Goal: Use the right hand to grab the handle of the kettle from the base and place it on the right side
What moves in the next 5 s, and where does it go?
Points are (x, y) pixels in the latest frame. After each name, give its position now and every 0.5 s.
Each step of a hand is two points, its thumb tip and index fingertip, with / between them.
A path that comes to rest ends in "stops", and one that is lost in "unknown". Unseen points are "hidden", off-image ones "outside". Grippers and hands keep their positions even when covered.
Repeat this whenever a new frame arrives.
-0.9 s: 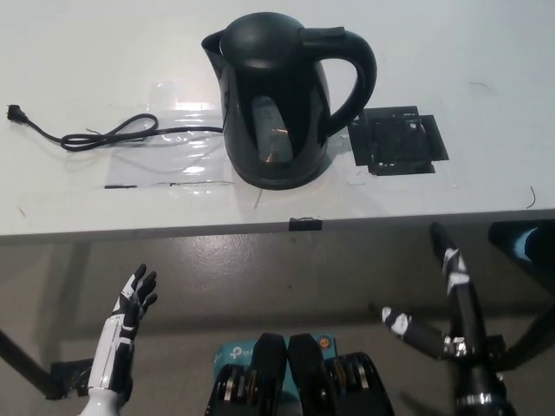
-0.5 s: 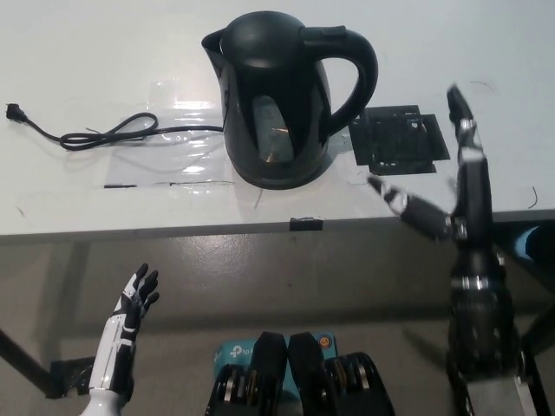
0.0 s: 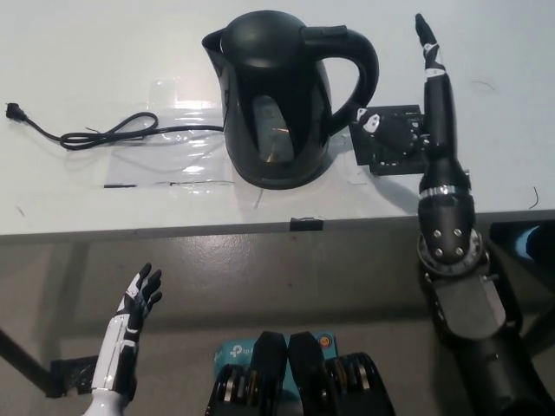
black electric kettle: (281, 96) (281, 96) (281, 96) (281, 96) (283, 96) (288, 94) (292, 76) (331, 33) (410, 20) (424, 54) (405, 76)
left hand: (127, 296)/(148, 264) (130, 296)/(151, 265) (134, 294)/(154, 265) (135, 294)/(157, 265) (135, 294)/(157, 265) (135, 294)/(157, 264) (135, 294)/(156, 264) (135, 295)/(155, 267) (133, 301)/(154, 272) (133, 311)/(155, 282) (135, 313)/(158, 285)
right hand: (352, 104)/(419, 15) (349, 97)/(408, 20) (345, 83)/(405, 9) (340, 80)/(398, 7) (344, 69)/(377, 8) (354, 55)/(356, 16) (359, 46)/(365, 16) (400, 8)/(408, 3) (480, 0)/(488, 0) (492, 32)/(504, 8) (465, 57)/(493, 11)

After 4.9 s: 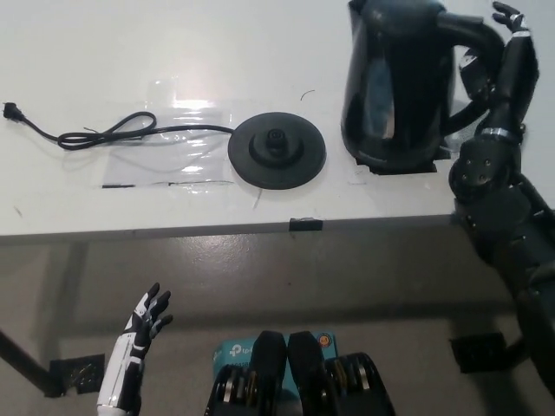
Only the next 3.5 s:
left hand: (135, 314)/(157, 284) (136, 312)/(164, 287) (133, 311)/(157, 283) (133, 312)/(154, 283) (130, 307)/(151, 279) (129, 296)/(150, 267) (128, 287)/(150, 257) (127, 289)/(148, 259)
right hand: (468, 50)/(493, 4) (453, 84)/(493, 36) (444, 103)/(506, 33) (458, 125)/(543, 43) (405, 243)/(495, 146) (383, 288)/(457, 196) (375, 306)/(432, 222) (373, 309)/(427, 224)

